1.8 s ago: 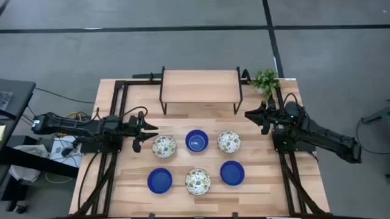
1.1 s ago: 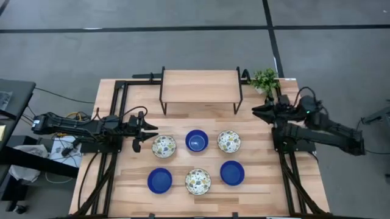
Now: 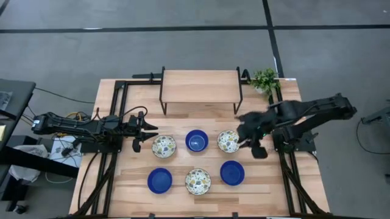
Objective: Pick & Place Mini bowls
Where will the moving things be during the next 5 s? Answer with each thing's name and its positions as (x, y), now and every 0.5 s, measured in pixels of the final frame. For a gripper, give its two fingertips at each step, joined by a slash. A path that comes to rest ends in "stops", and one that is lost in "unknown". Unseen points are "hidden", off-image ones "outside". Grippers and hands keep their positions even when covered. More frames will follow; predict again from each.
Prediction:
floral patterned bowl: (229, 142) (229, 142) (229, 142) (229, 142) (229, 142) (229, 142) (229, 142) (227, 142) (222, 144) (217, 145) (208, 149)
robot's right gripper: (239, 148)/(238, 144) (238, 155)/(236, 152) (241, 156)/(237, 150) (241, 148)/(238, 143) (237, 152)/(234, 148) (238, 152)/(235, 148) (236, 152)/(233, 149) (236, 150)/(234, 148) (233, 146)/(232, 146) (226, 149)/(226, 149) (219, 158)/(219, 158)

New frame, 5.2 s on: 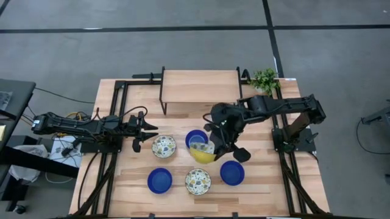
floral patterned bowl: (202, 152) (196, 153) (213, 112) (216, 90) (220, 78) hidden hidden hidden hidden hidden hidden
robot's right gripper: (214, 161)/(214, 161) (208, 161)/(208, 161) (217, 125)/(217, 125) (220, 103)/(220, 103) (222, 89)/(222, 89) (220, 90)/(220, 90) (224, 92)/(224, 92) (224, 92)/(224, 91) (224, 92)/(224, 91) (223, 97)/(222, 93) (225, 100)/(223, 93)

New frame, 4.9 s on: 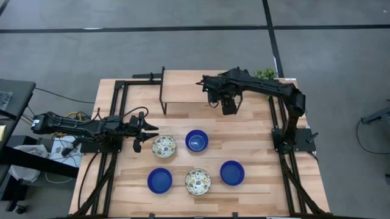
robot's right gripper: (225, 100)/(224, 93) (220, 111)/(218, 102) (238, 139)/(235, 130) (248, 158)/(244, 147) (248, 153)/(245, 142) (235, 157)/(233, 147) (221, 171)/(217, 161) (214, 172)/(214, 163) (208, 178)/(208, 170) (204, 178)/(205, 170) (203, 175)/(205, 168)

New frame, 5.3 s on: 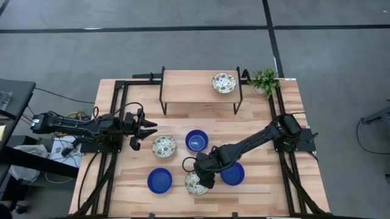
floral patterned bowl: (198, 181) (199, 182) (200, 182) (203, 184) (208, 187) (206, 181) (200, 169) (191, 132) (192, 115) (194, 111) (195, 136)
robot's right gripper: (205, 173)/(208, 166) (205, 174)/(207, 167) (205, 173)/(206, 170) (203, 174)/(203, 174) (206, 176)/(206, 176) (203, 165)/(203, 165) (200, 157)/(200, 157) (193, 118)/(193, 118) (202, 96)/(202, 96) (202, 96)/(202, 96) (193, 125)/(193, 125)

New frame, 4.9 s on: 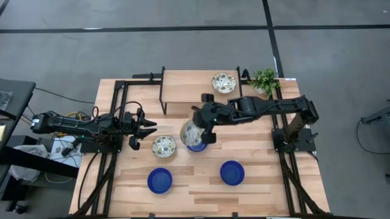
floral patterned bowl: (194, 133) (200, 148) (195, 149) (195, 139) (206, 111) (220, 80) (227, 70) (226, 75) (225, 77) stops
robot's right gripper: (193, 119)/(193, 119) (195, 138)/(195, 138) (187, 135)/(187, 135) (188, 129)/(188, 129) (205, 103)/(205, 103) (224, 68)/(224, 68) (237, 63)/(237, 63) (230, 71)/(230, 71) stops

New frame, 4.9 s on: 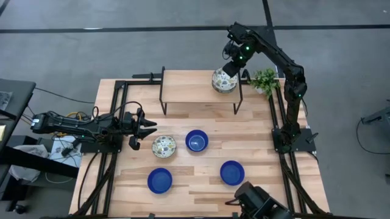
robot's left gripper: (158, 124)/(157, 129) (158, 124)/(157, 129) (158, 124)/(157, 129) (157, 124)/(157, 129) (157, 124)/(157, 129) (157, 124)/(157, 129) (157, 124)/(156, 129) (156, 122)/(155, 127) (161, 122)/(160, 127) (171, 130)/(171, 135) (160, 143)/(160, 146)
robot's right gripper: (230, 73)/(230, 72) (229, 74)/(229, 74) (228, 74)/(229, 73) (228, 75)/(230, 72) (227, 69)/(229, 66) (236, 68)/(236, 65) (251, 74)/(252, 70) (254, 88)/(255, 85) (254, 96)/(255, 93) (258, 103)/(259, 100) (252, 112)/(252, 108)

